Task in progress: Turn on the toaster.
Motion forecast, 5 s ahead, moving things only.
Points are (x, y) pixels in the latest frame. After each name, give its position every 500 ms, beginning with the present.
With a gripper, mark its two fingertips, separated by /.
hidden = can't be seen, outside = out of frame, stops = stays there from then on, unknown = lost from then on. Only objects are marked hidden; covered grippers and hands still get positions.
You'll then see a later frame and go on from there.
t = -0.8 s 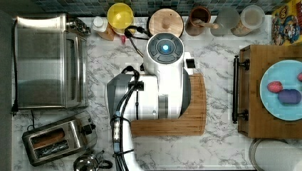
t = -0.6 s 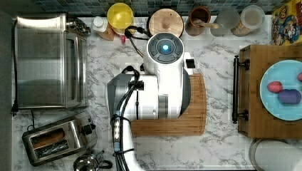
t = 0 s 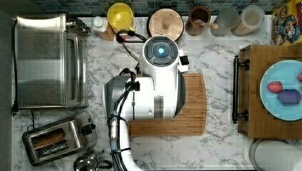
gripper: (154, 80)/(150, 78) (139, 83)/(135, 81) (115, 103)/(110, 103) (101, 114)/(96, 114) (96, 123)/(92, 124) (91, 135)/(86, 136) (87, 133)/(83, 135) (88, 130)/(84, 132) (91, 128)/(87, 129) (92, 124)/(88, 125) (92, 123)/(88, 124)

